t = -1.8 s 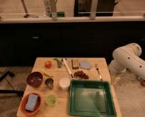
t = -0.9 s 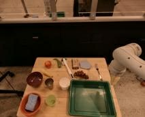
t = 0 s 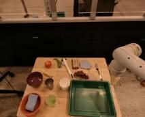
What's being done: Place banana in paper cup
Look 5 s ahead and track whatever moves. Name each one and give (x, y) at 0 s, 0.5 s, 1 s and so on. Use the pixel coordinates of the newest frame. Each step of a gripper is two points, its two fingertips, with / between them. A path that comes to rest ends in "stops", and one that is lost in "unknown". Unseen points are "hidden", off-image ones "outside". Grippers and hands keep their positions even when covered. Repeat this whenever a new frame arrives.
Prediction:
robot's right gripper: (112, 84)/(108, 70) (106, 81)/(105, 67) (98, 78)/(99, 65) (98, 78)/(99, 65) (94, 77)/(99, 65) (87, 77)/(92, 64) (80, 75)/(84, 62) (76, 73)/(79, 61) (72, 73)/(75, 61) (67, 74)/(69, 62) (62, 73)/(63, 60)

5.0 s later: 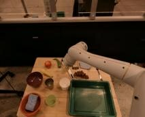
robot's right gripper: (62, 73)/(63, 60) (62, 73)/(63, 60) (59, 72)/(61, 60) (54, 72)/(57, 60) (51, 73)/(54, 61) (50, 75)/(53, 63) (49, 76)/(53, 65) (48, 77)/(51, 66) (46, 79)/(48, 68) (46, 78)/(48, 70) (47, 75)/(47, 73)

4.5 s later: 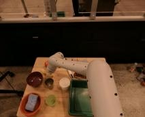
yellow banana: (47, 74) (48, 72) (48, 71) (49, 69) (50, 67) (50, 67) (51, 67) (52, 68) (56, 71) (58, 73) (59, 77)
robot's right gripper: (46, 78)/(48, 70) (47, 75)/(47, 73) (48, 72)/(48, 72) (50, 69)/(51, 69) (52, 67)/(52, 66) (52, 67)/(52, 66) (53, 67)/(53, 66) (56, 67)/(56, 66) (60, 69)/(59, 68) (62, 72)/(61, 71) (63, 75)/(63, 74)

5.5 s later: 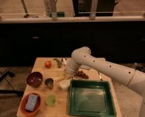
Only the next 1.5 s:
robot's right gripper: (64, 77)/(64, 76) (65, 79)/(65, 78) (66, 82)/(63, 75) (69, 86)/(62, 72)

